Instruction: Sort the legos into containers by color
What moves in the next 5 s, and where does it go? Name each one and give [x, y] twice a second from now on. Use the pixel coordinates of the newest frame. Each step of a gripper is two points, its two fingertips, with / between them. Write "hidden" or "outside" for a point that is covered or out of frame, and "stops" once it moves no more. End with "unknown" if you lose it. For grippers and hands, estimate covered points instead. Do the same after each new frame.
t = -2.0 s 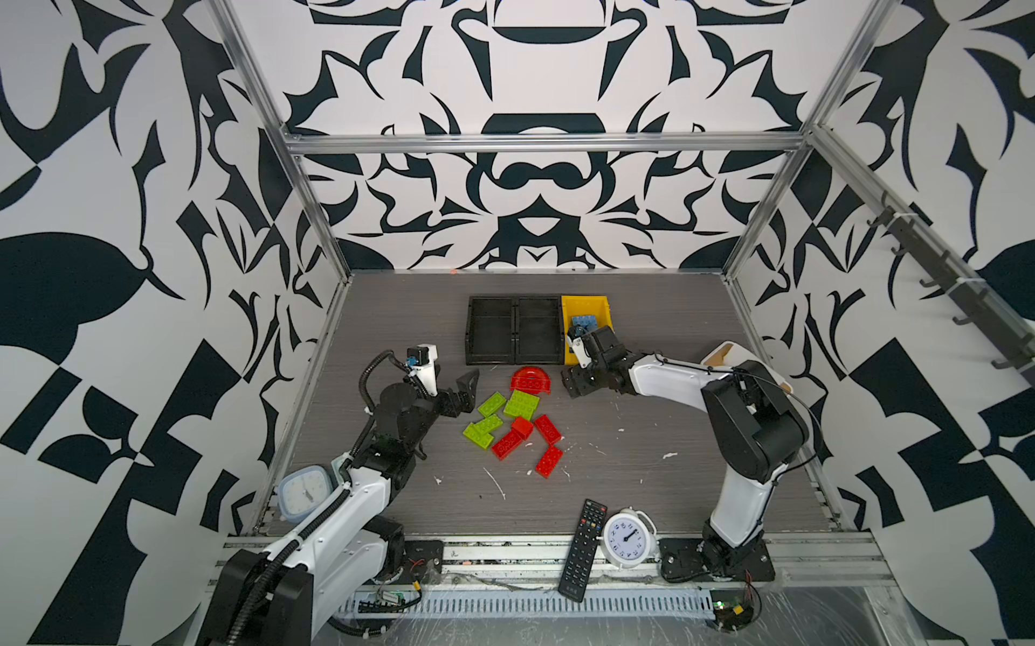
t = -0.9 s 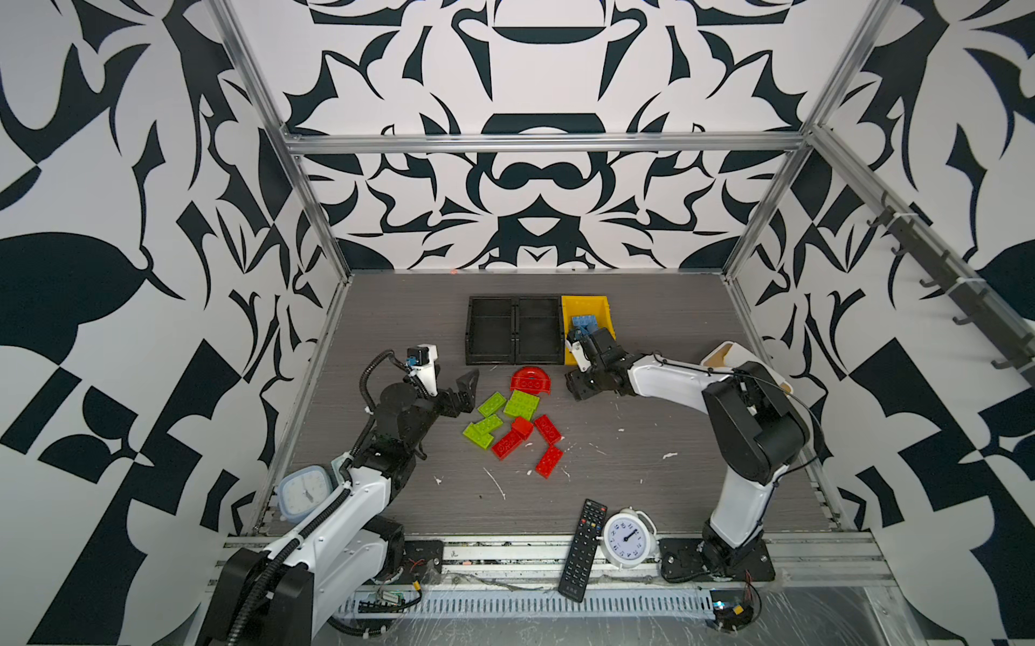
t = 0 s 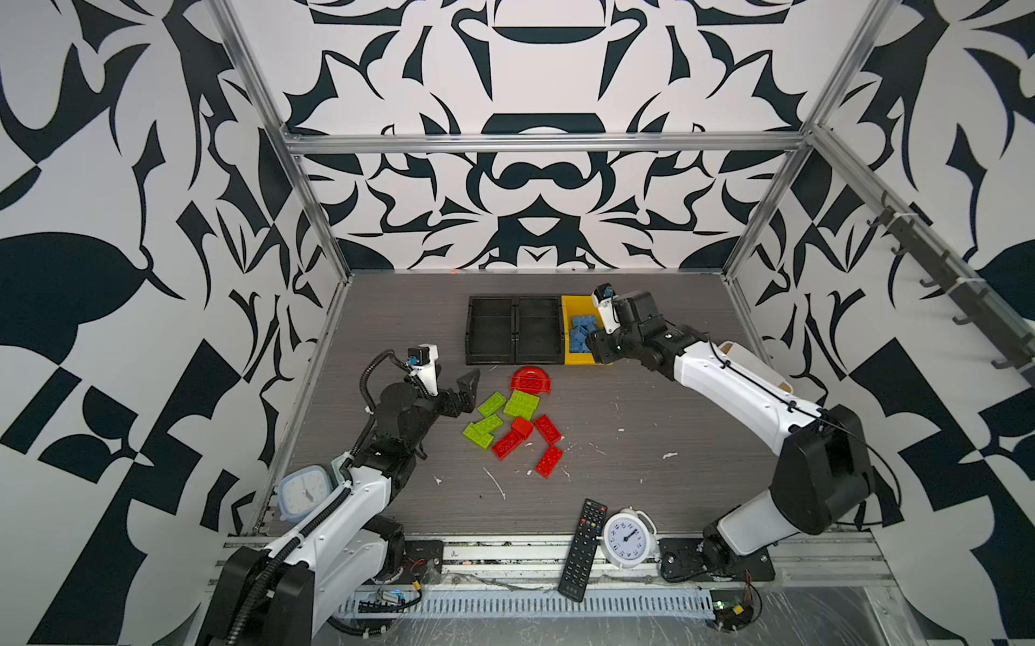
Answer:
red lego brick: [547, 428] [547, 428] [547, 428] [547, 428] [547, 428] [547, 428] [547, 428] [547, 428] [547, 427] [547, 407] [545, 363]
robot's right gripper: [588, 342]/[613, 333] [586, 316]/[609, 308] [585, 309]/[606, 302] [579, 309]/[605, 299] [581, 331]/[608, 320] [552, 417]/[574, 401] [544, 442]/[563, 426] [544, 439]/[560, 425] [545, 435]/[558, 424] [546, 423]/[557, 414] [547, 373]/[558, 365]

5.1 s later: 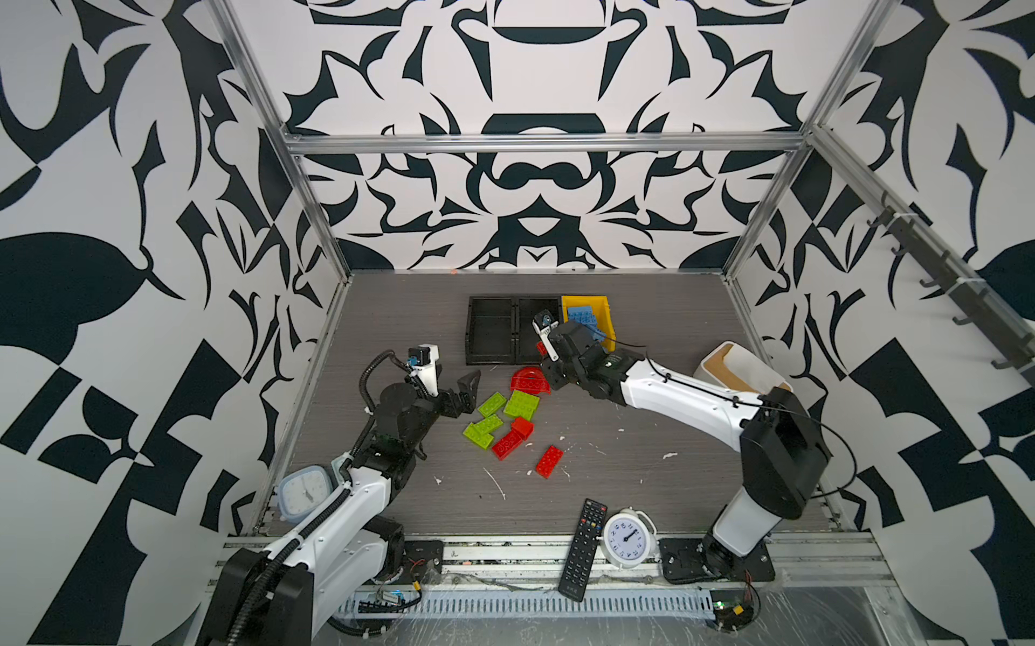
robot's right gripper: [544, 361]/[556, 354] [526, 346]/[538, 342] [527, 333]/[539, 330] [517, 339]/[542, 331] [512, 398]/[534, 375] [540, 444]/[561, 418] [539, 468]/[560, 440] [541, 476]/[561, 447] [541, 477]/[559, 448] [540, 470]/[556, 446] [516, 404]/[536, 384]

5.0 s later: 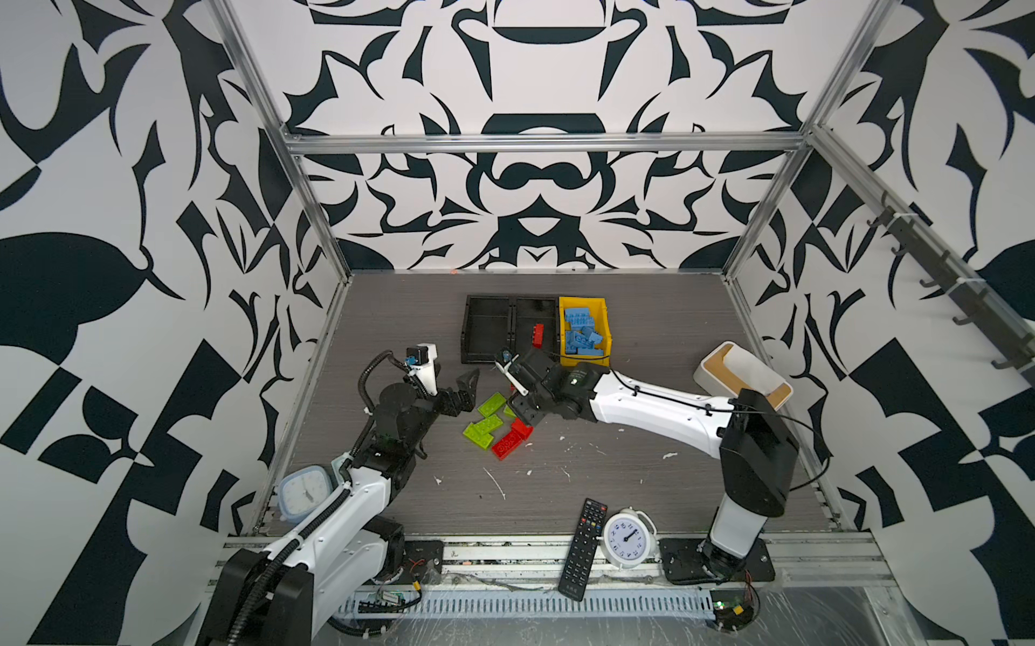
robot's right gripper: [516, 404]/[536, 384] [509, 352]/[531, 339] [517, 330]/[540, 321] [514, 332]/[545, 321] [509, 377]/[530, 365] [518, 413]/[536, 400] [517, 430]/[535, 418] [520, 435]/[535, 424] [517, 433]/[530, 423] [524, 431]/[534, 423] [531, 443]/[551, 429]

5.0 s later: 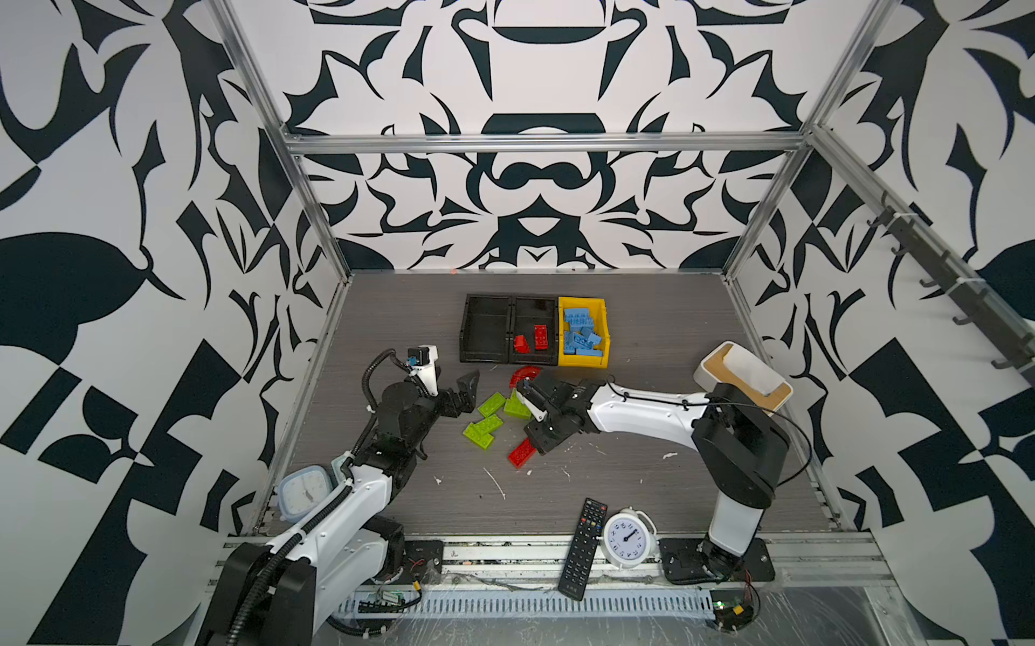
robot's right gripper: [532, 443]/[550, 430] [529, 433]/[546, 421] [533, 436]/[547, 426] [530, 433]/[547, 421] [534, 431]/[548, 421] [532, 415]/[543, 408] [522, 339]/[534, 335] [519, 333]/[534, 328] [507, 373]/[535, 357] [517, 443]/[546, 422] [515, 460]/[540, 434]

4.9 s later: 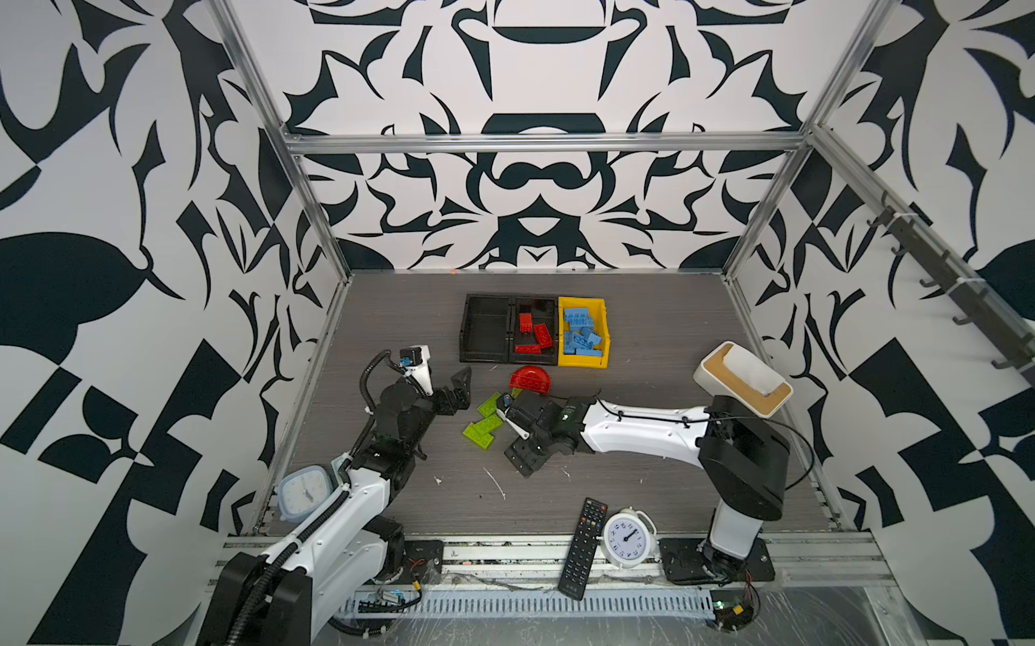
robot's right gripper: [514, 460]/[539, 434] [516, 462]/[538, 437] [516, 457]/[535, 437] [513, 406]/[534, 390] [518, 345]/[541, 337] [517, 334]/[540, 327] [513, 334]/[542, 326] [512, 371]/[541, 359] [514, 384]/[534, 374] stops

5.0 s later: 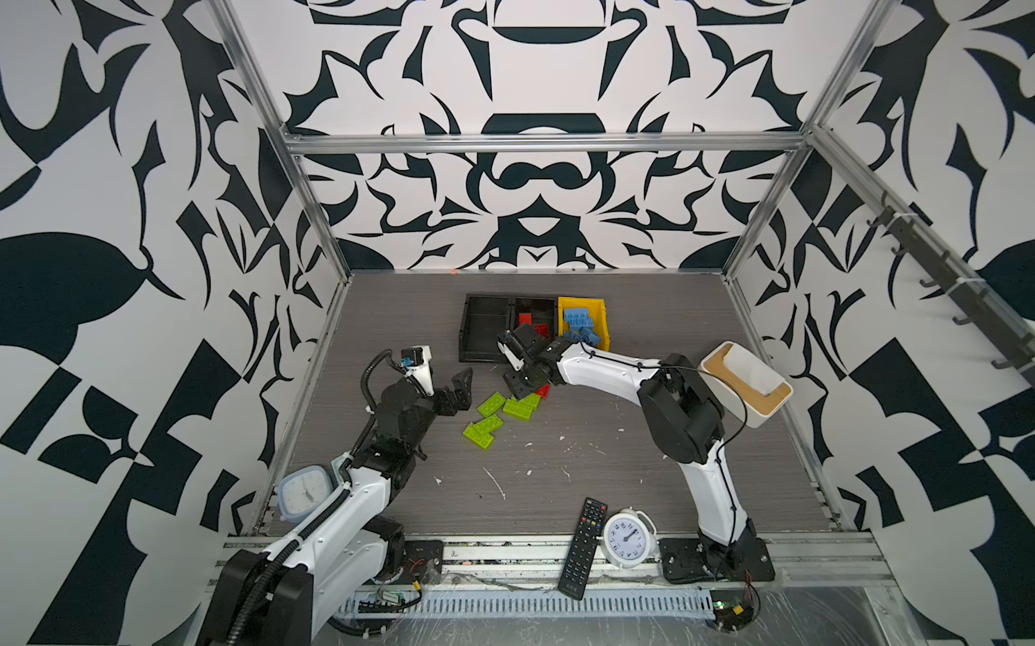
red arch lego piece: [530, 383] [534, 392] [535, 389] [531, 370] [526, 347] [530, 339] stops
robot's left gripper: [432, 369]/[470, 370] [432, 370]/[471, 370] [432, 370]/[471, 370] [432, 369]/[470, 369] [432, 369]/[470, 369] [432, 369]/[470, 369] [433, 362]/[472, 362] [445, 406]/[485, 402] [454, 444]/[492, 436] [460, 450]/[497, 445] [464, 440]/[501, 434]
robot's right gripper: [510, 389]/[528, 377] [519, 400]/[537, 389] [519, 392]/[530, 385] [519, 382]/[530, 375] [516, 344]/[527, 338] [520, 324]/[531, 320] [513, 328]/[535, 320] [520, 315]/[548, 302] [624, 342]/[665, 330] [604, 357]/[643, 342] [598, 361]/[637, 345]

